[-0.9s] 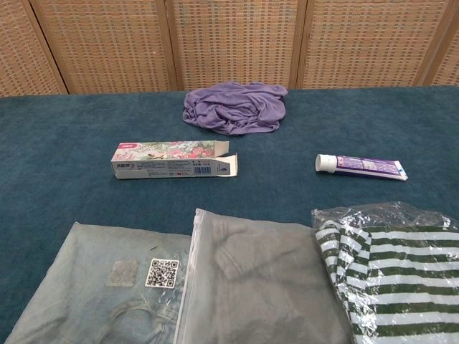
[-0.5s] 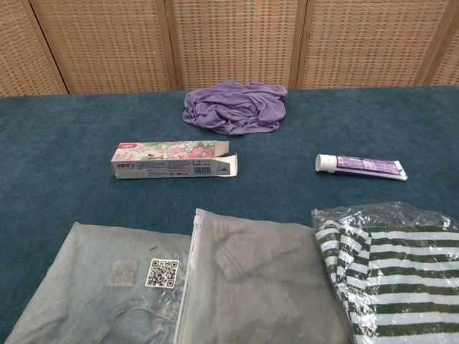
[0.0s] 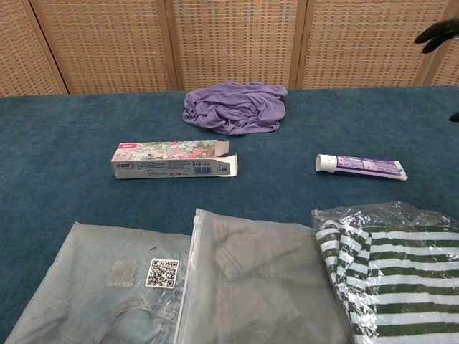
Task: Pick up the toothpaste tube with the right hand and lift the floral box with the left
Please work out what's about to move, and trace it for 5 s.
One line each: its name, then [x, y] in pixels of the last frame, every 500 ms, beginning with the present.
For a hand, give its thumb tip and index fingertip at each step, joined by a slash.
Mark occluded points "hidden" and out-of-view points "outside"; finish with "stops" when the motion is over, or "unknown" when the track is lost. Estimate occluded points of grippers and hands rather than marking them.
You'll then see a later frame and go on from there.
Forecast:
purple and white toothpaste tube: [361, 167] [361, 167] [361, 167] [361, 167] [365, 165] [375, 146] [396, 117] [403, 108] [408, 104] [416, 89] [427, 45]
floral toothpaste box: [173, 160] [173, 160] [173, 160] [173, 160] [173, 160] [173, 160] [173, 160] [173, 160] [172, 157] [174, 139] [190, 107]
left robot hand: outside outside outside outside outside outside [62, 138]/[96, 72] [120, 157]/[150, 101] [154, 173]/[175, 124] [163, 166]/[172, 116] [176, 142]/[180, 83]
right robot hand: [450, 119]/[415, 42] [353, 148]/[341, 120] [346, 167]/[338, 142] [354, 178]/[349, 155] [365, 175]/[360, 155] [375, 154]/[371, 135] [399, 127]/[392, 104] [406, 118]/[398, 95] [409, 114]/[402, 90] [418, 100]/[409, 75] [435, 56]/[425, 35]

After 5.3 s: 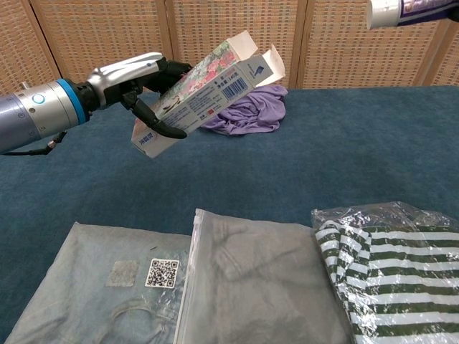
purple and white toothpaste tube: [434, 3] [398, 0] hidden hidden [366, 0] [352, 8] [336, 20] hidden hidden hidden hidden
floral toothpaste box: [206, 94] [241, 88] [266, 72] [280, 76] [292, 71] [303, 64] [310, 59] [305, 58] [253, 60] [178, 95] [160, 149]
left robot hand: [186, 135]/[193, 70] [217, 133]/[227, 64] [252, 123]/[246, 54] [266, 126]/[258, 58] [275, 123]/[268, 54] [283, 117]/[276, 46] [290, 114]/[281, 43] [285, 112]/[277, 40] [232, 109]/[233, 38] [155, 132]/[171, 67] [136, 174]/[167, 120]

